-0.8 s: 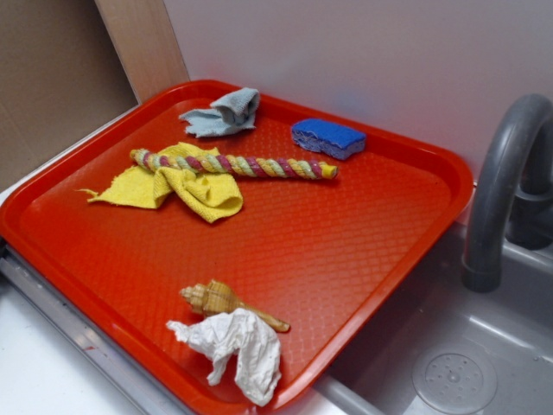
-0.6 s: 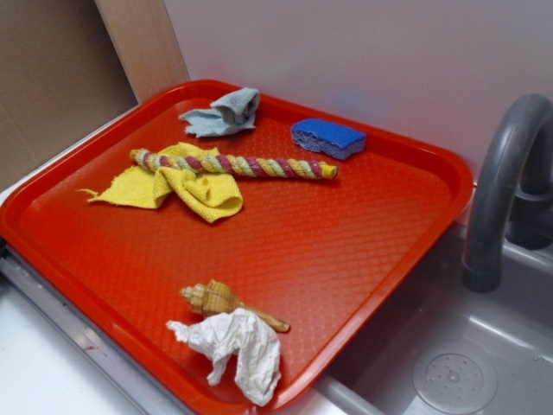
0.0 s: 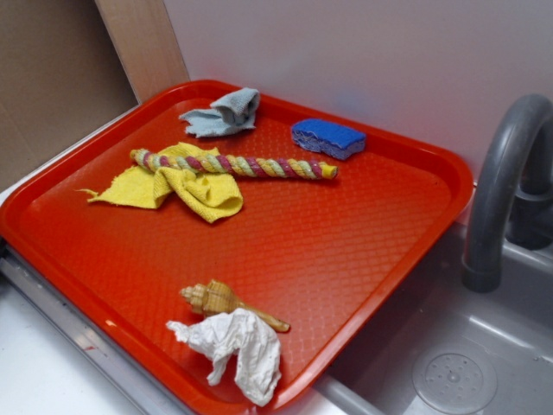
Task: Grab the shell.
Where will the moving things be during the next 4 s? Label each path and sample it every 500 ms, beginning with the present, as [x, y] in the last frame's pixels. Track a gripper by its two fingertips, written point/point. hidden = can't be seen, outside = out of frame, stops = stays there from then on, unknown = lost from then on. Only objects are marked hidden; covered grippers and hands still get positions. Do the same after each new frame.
tan spiral seashell: [225, 303] [225, 303] [225, 303] [225, 303] [225, 303] [225, 303] [226, 307] [213, 304] [144, 196]
crumpled white paper towel: [237, 348] [237, 348] [237, 348] [237, 348] [237, 348] [241, 353] [245, 360] [245, 352] [242, 342]
robot's right gripper: outside [30, 28]/[31, 64] [137, 81]/[119, 135] [202, 174]/[177, 235] [236, 235]/[209, 300] [244, 271]/[216, 337] [247, 299]/[223, 358] [233, 299]/[219, 353] [152, 171]/[163, 209]

